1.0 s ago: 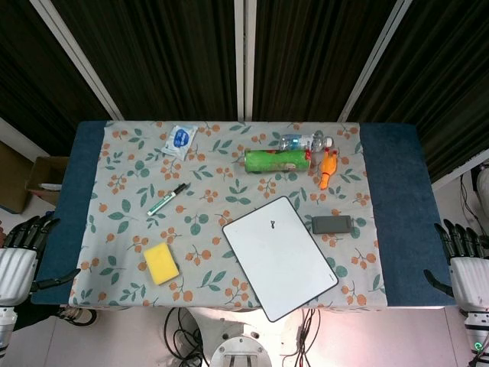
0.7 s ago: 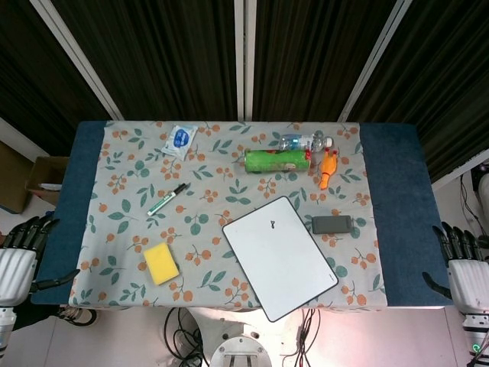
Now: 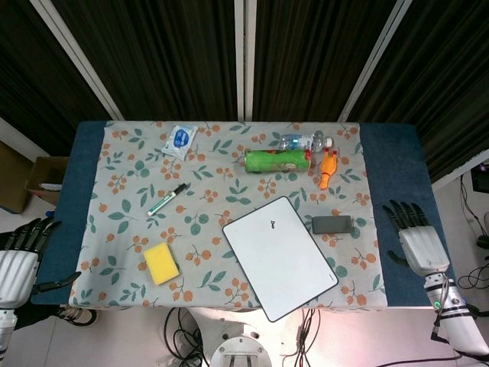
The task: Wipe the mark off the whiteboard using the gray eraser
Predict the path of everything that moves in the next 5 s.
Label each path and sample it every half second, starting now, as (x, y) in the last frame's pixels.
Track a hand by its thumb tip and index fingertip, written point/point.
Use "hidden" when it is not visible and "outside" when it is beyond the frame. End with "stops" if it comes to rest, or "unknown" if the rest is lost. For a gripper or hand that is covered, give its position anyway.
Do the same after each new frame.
gray eraser: (332, 225) (332, 225) (332, 225) (332, 225) (332, 224) (328, 220) (308, 217) (279, 218) (272, 219) (273, 226) (272, 226)
left robot hand: (81, 272)/(61, 222) (81, 274)/(62, 223) (79, 274)/(60, 224) (79, 274)/(60, 225) (79, 274)/(60, 225) (79, 274)/(60, 225) (78, 274)/(60, 224) (76, 274)/(57, 224) (71, 274)/(53, 225) stops
right robot hand: (388, 252)/(384, 206) (346, 238)/(333, 198) (333, 235)/(320, 198) (332, 235)/(322, 209) (331, 233)/(323, 213) (327, 229)/(321, 209) (307, 226)/(300, 206) (279, 226)/(270, 206) (272, 227)/(262, 208) (273, 234)/(262, 216) (272, 234)/(260, 215)

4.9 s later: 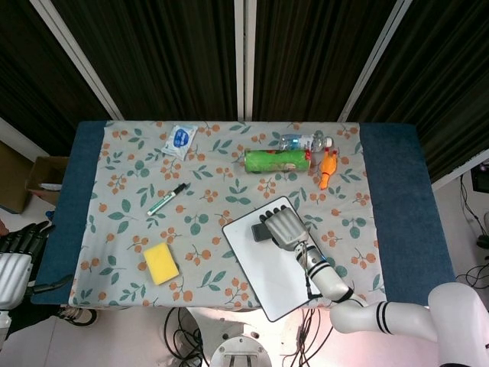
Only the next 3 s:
gray eraser: (272, 229) (271, 213) (274, 213) (279, 227) (312, 225) (361, 218) (354, 226)
left robot hand: (73, 275)/(55, 226) (70, 277)/(53, 227) (71, 278)/(54, 228) (77, 278)/(62, 228) (79, 277)/(64, 228) (83, 276)/(67, 226) (83, 275)/(68, 225)
right robot hand: (273, 238)/(261, 219) (272, 222)/(260, 202) (274, 221)/(262, 201) (279, 235)/(269, 215) (311, 235)/(303, 214) (360, 227)/(352, 206) (353, 234)/(344, 216)

